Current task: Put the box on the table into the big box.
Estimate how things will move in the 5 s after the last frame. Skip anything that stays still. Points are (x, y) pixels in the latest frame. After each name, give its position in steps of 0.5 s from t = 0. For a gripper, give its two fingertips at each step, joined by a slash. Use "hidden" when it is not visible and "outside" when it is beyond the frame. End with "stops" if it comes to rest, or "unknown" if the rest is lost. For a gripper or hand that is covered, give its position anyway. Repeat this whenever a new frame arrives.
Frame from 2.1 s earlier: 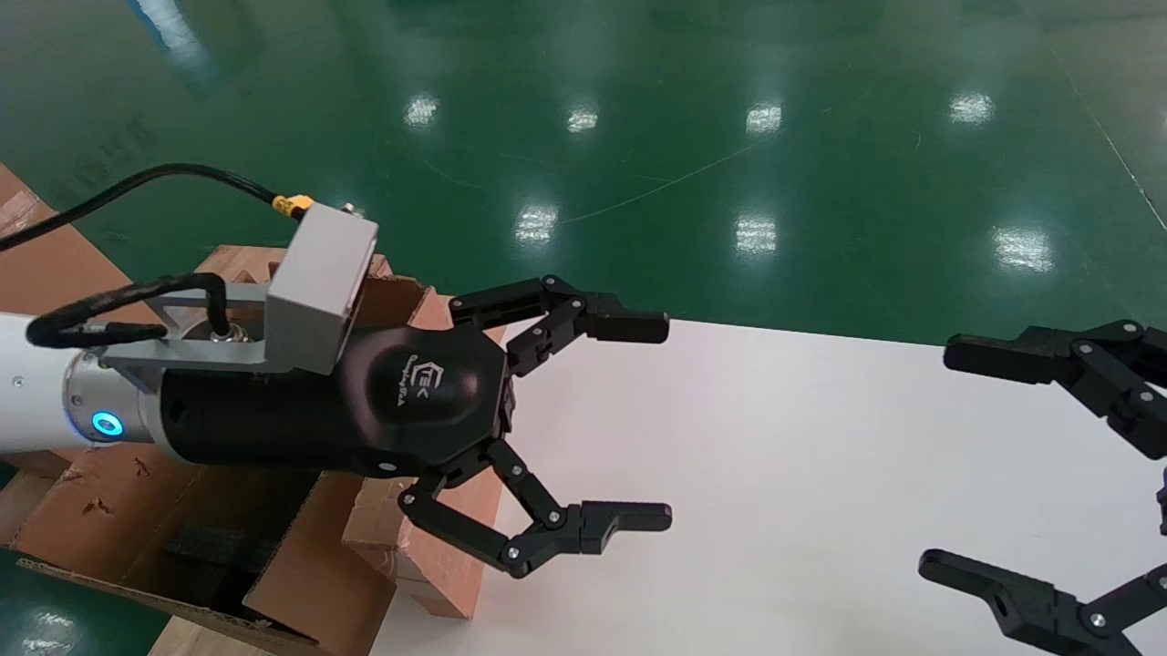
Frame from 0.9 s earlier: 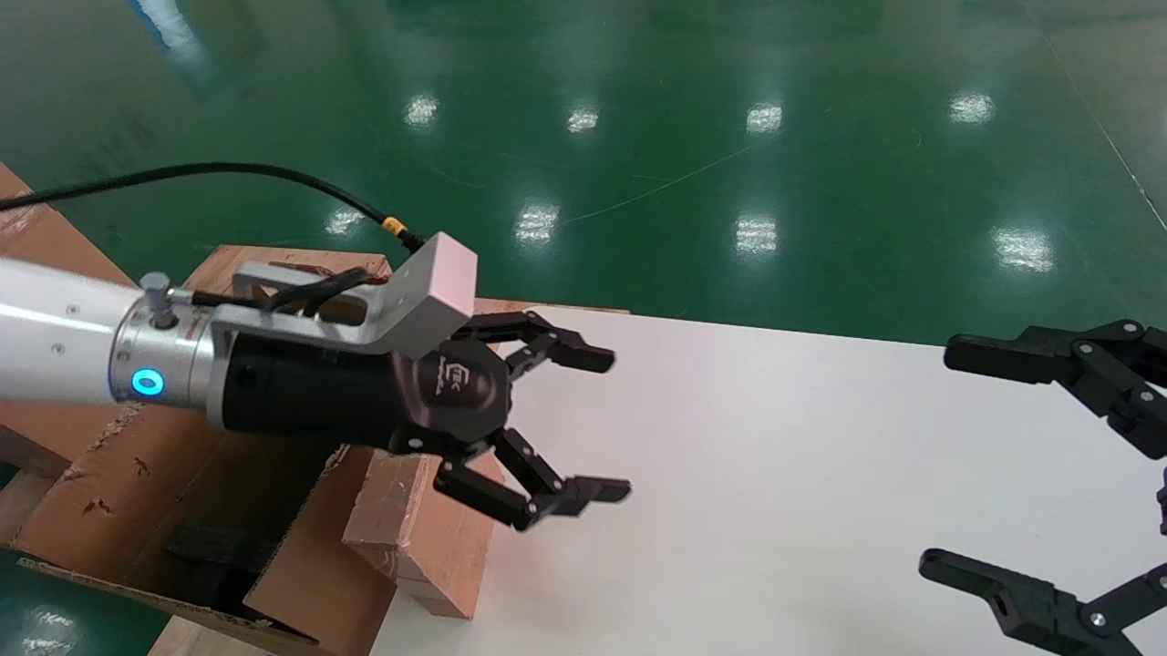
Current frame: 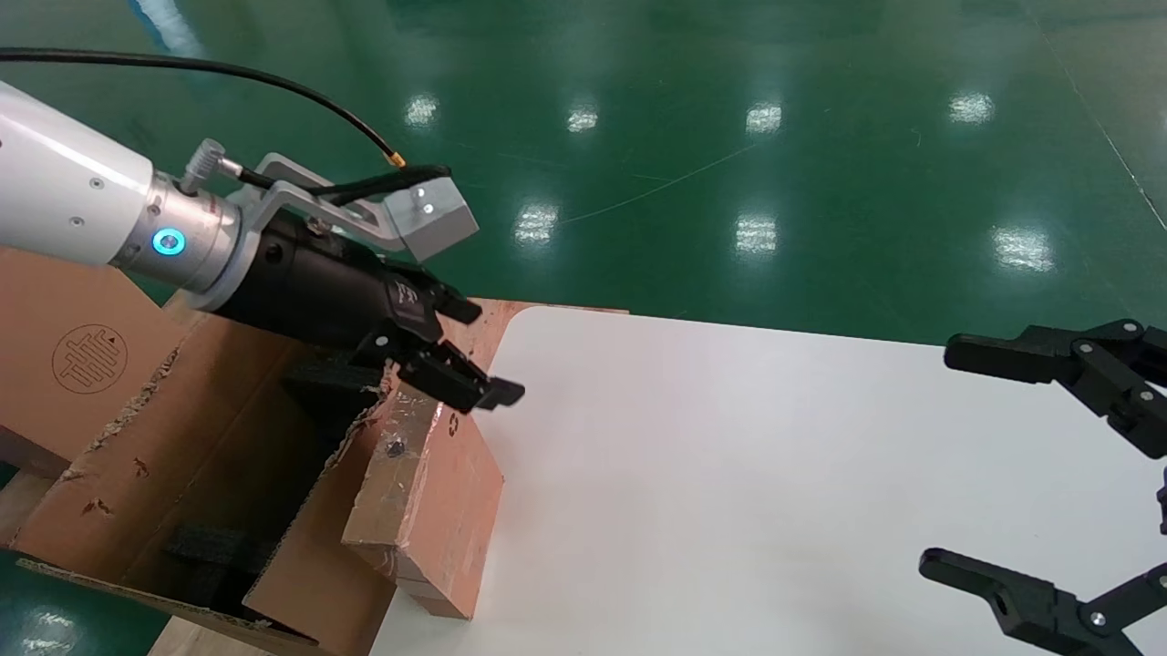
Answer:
robot's left gripper: (539, 421)/(515, 348) (511, 469)/(487, 396) (457, 481)/(429, 414) (436, 510)/(401, 445) (428, 543)/(387, 476) (422, 543)/(376, 479) (403, 539)/(358, 480) (414, 523)/(368, 471) (433, 502)/(386, 452) (447, 507)/(400, 458) (443, 522)/(397, 472)

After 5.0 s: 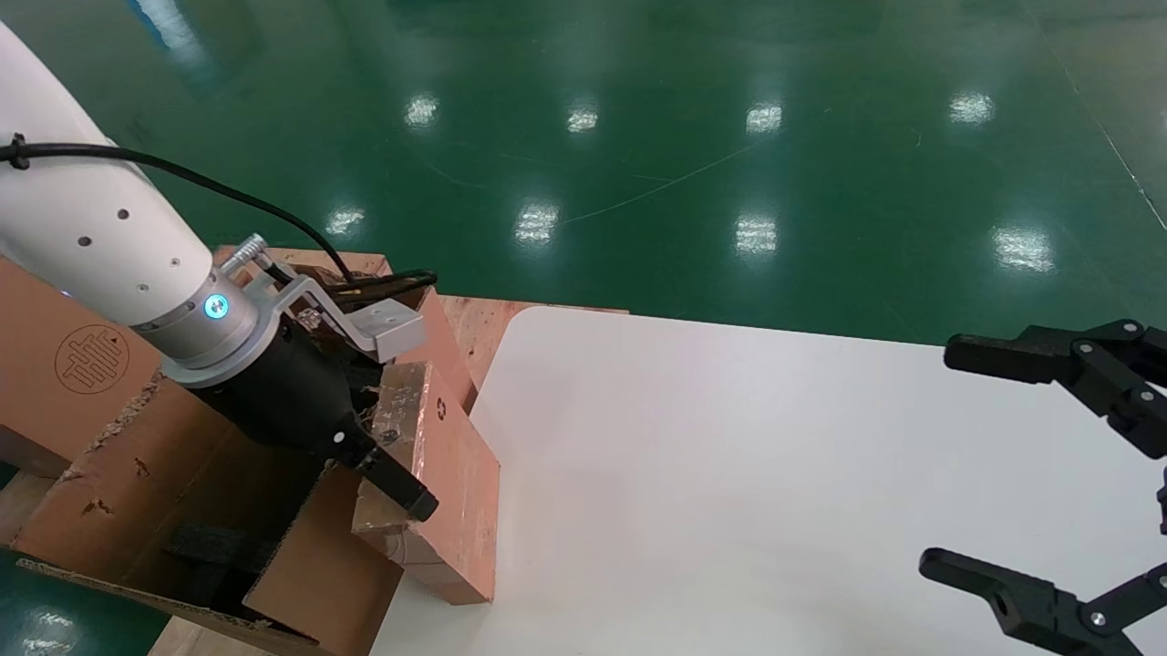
small taped cardboard box: (429, 483) (435, 483) (433, 482) (432, 482) (434, 483) (441, 462) (445, 377) (380, 202) (254, 192) (206, 276) (195, 350)
robot's left gripper: (443, 522)/(397, 472) (449, 523)/(403, 473) (444, 523)/(400, 474) (441, 519)/(406, 481) (436, 514)/(414, 490) (440, 505)/(420, 484) (459, 399)/(437, 381) (386, 239)/(360, 225) (263, 202)/(235, 189) (207, 273)/(182, 260) (186, 342)/(165, 329)
robot's right gripper: (1112, 632)/(1124, 421) (1112, 632)/(1124, 421) (1113, 632)/(1124, 421) (1109, 627)/(1120, 422) (1090, 601)/(1102, 433) (1098, 613)/(1110, 428) (1112, 631)/(1124, 421) stops

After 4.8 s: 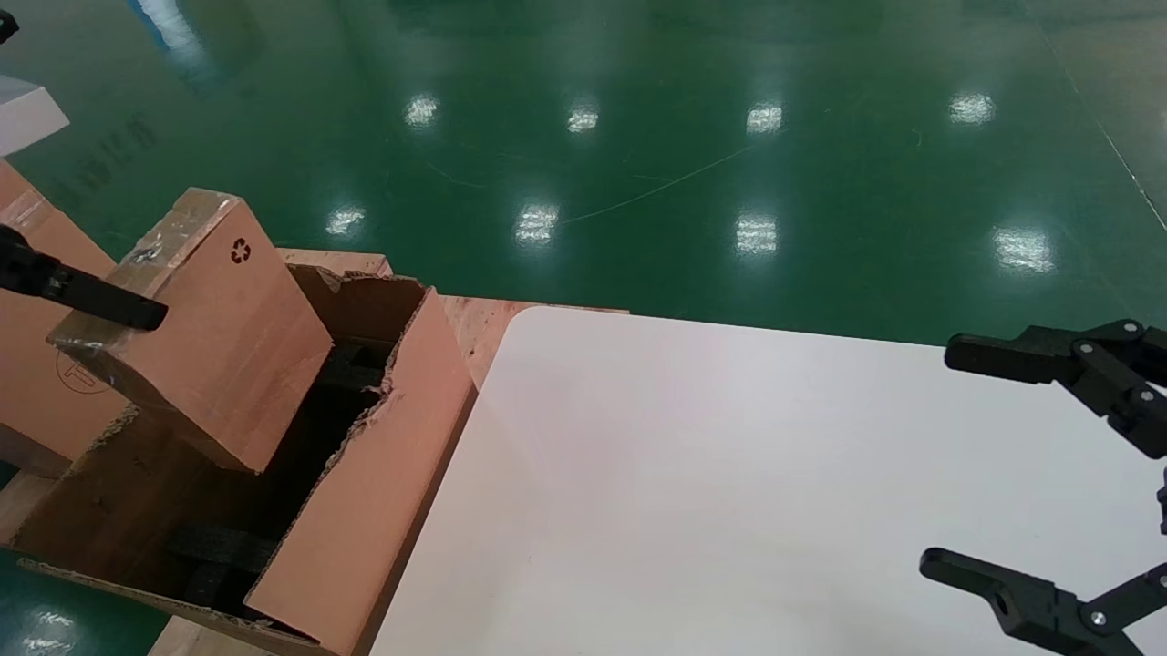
small taped cardboard box: (195, 332) (195, 377) (191, 408) (180, 414) (165, 418) (160, 415) (162, 406) (168, 386) (179, 408) (177, 414) (233, 448)
robot's left gripper: (193, 319)/(170, 306) (187, 376)/(166, 362) (189, 410)/(168, 396) (178, 421)/(158, 407) (167, 425)/(147, 410) (161, 424)/(140, 410) (166, 417)/(145, 402) (171, 398)/(150, 384) (169, 421)/(148, 408) (166, 429)/(144, 417) (168, 431)/(140, 414)

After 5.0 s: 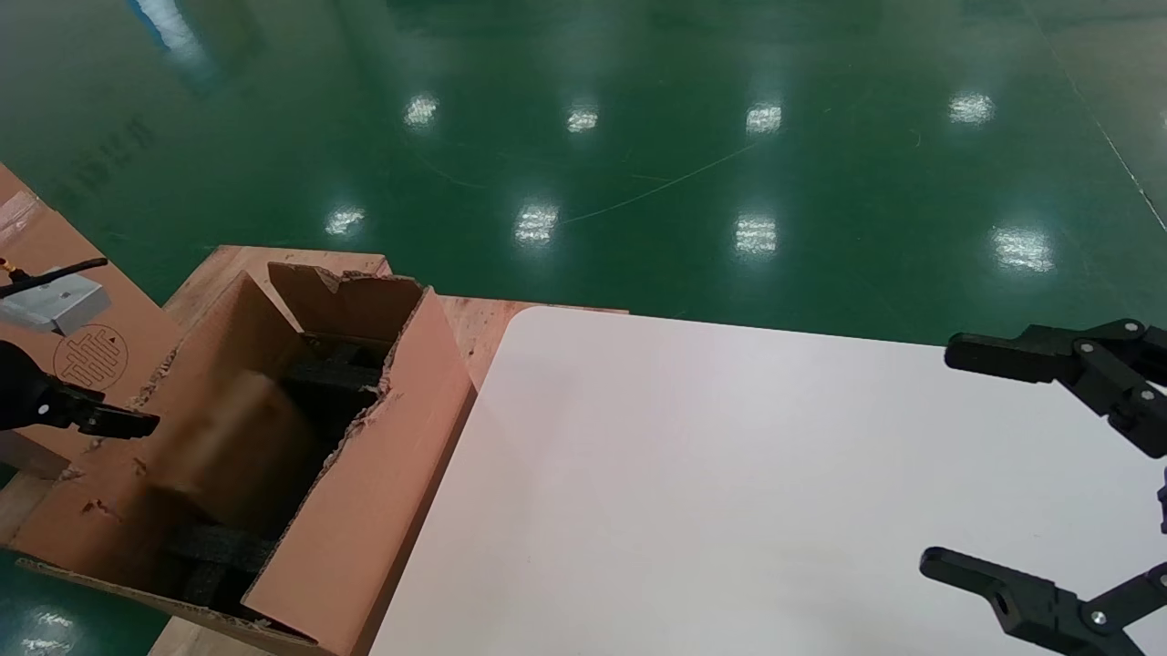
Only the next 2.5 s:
small taped cardboard box: (233, 448) (267, 492) (274, 501) stops
robot's left gripper: (168, 431)/(140, 414) (221, 412)/(177, 382) (354, 386)/(318, 337) (426, 415)/(408, 343) (509, 449)/(505, 352) (600, 498)/(608, 373)

